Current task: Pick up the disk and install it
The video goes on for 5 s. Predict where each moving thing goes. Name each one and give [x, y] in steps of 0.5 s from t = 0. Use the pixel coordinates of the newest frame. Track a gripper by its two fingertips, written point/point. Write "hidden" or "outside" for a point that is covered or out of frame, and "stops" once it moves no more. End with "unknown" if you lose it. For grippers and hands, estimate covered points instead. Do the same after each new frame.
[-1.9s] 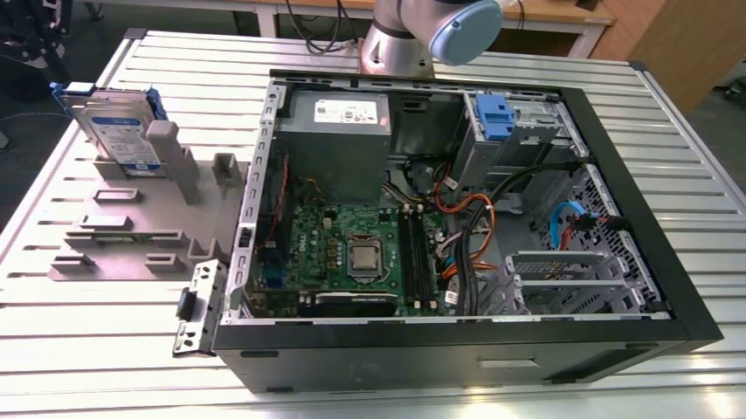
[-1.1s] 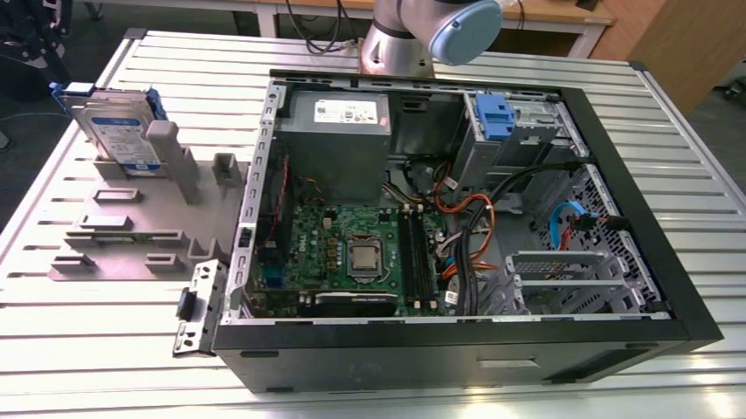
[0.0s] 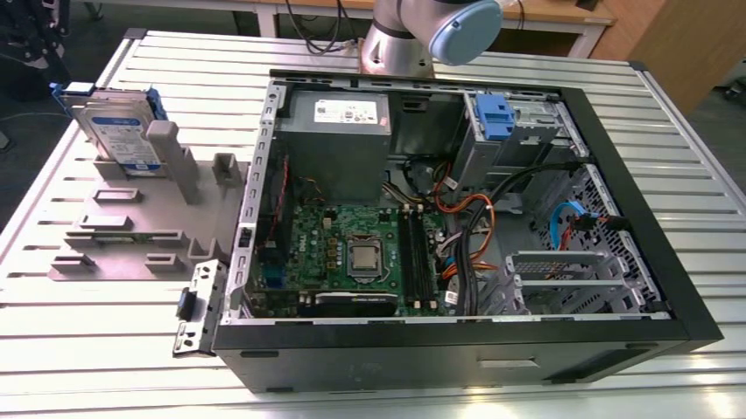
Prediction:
gripper: [63, 83]/[62, 83] [66, 83]/[66, 83] [67, 84]/[67, 84] [70, 81]/[66, 86] [79, 74]/[66, 88] [84, 72]/[64, 95] [85, 77]/[69, 102] [84, 82]/[68, 108] [87, 86]/[71, 112] [92, 89]/[76, 114] [94, 92]/[79, 117]

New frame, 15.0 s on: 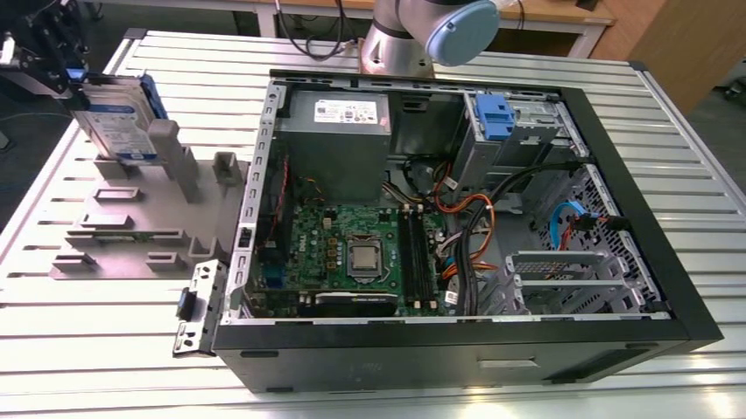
hard disk in blue caddy: [119, 120] [118, 118] [116, 115] [114, 111] [114, 110] [114, 109] [113, 108] stops
gripper: [90, 96]/[82, 110] [89, 94]/[80, 108] [87, 92]/[79, 106] [83, 85]/[74, 99] [83, 84]/[74, 99] [82, 83]/[73, 98] [81, 82]/[72, 96] [81, 81]/[72, 95] stops

